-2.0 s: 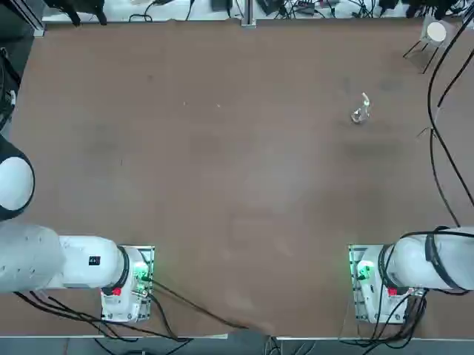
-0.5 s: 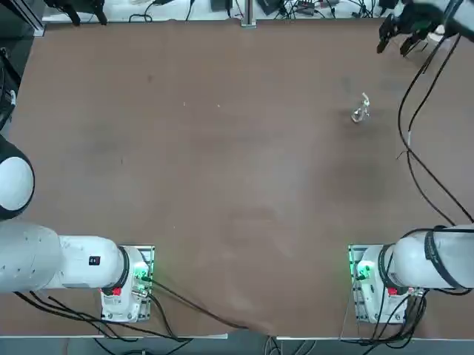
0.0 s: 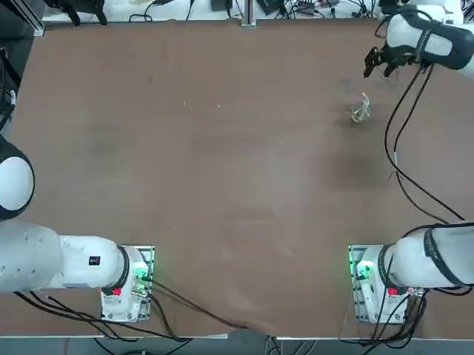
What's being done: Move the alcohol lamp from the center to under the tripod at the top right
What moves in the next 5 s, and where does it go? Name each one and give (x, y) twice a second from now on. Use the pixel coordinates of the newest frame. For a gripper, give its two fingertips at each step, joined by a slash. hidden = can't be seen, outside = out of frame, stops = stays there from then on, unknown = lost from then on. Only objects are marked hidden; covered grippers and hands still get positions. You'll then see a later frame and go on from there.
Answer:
glass alcohol lamp: (361, 112) (361, 112) (361, 112) (361, 112) (361, 112) (361, 112) (361, 111) (362, 110) (378, 99) (398, 84) (414, 72)
right gripper: (366, 76)/(386, 75) (361, 87)/(379, 87) (358, 95)/(376, 95) (357, 99)/(374, 98) (357, 102)/(373, 102) (357, 105)/(371, 106) (358, 107)/(369, 107) (359, 107)/(369, 107) (376, 96)/(385, 97) (397, 81)/(406, 83) (414, 68)/(424, 71)

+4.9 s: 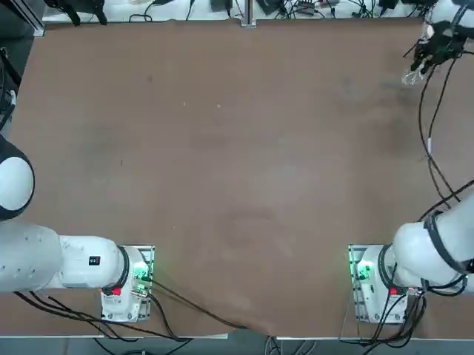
right gripper: (413, 70)/(422, 72) (415, 65)/(426, 69) (413, 64)/(422, 68) (411, 65)/(420, 69) (412, 67)/(423, 71) (412, 60)/(429, 66) (409, 67)/(426, 75) (405, 78)/(417, 85) (401, 85)/(407, 89) stops

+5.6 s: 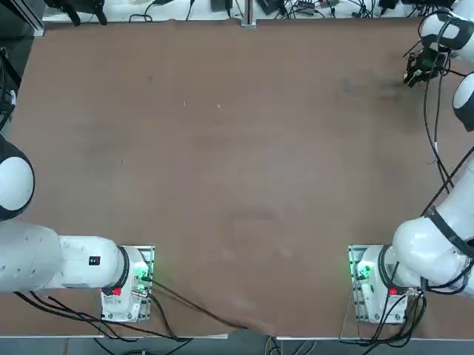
glass alcohol lamp: (413, 73) (416, 70) (417, 64) (420, 57) stops
right gripper: (405, 82)/(411, 87) (405, 78)/(410, 82) (407, 71)/(413, 75) (410, 64)/(416, 69) (410, 63)/(416, 69) (407, 47)/(419, 55) (405, 32)/(423, 40) (406, 14)/(431, 21) (414, 5)/(443, 10) (420, 10)/(451, 12) (422, 13)/(453, 14)

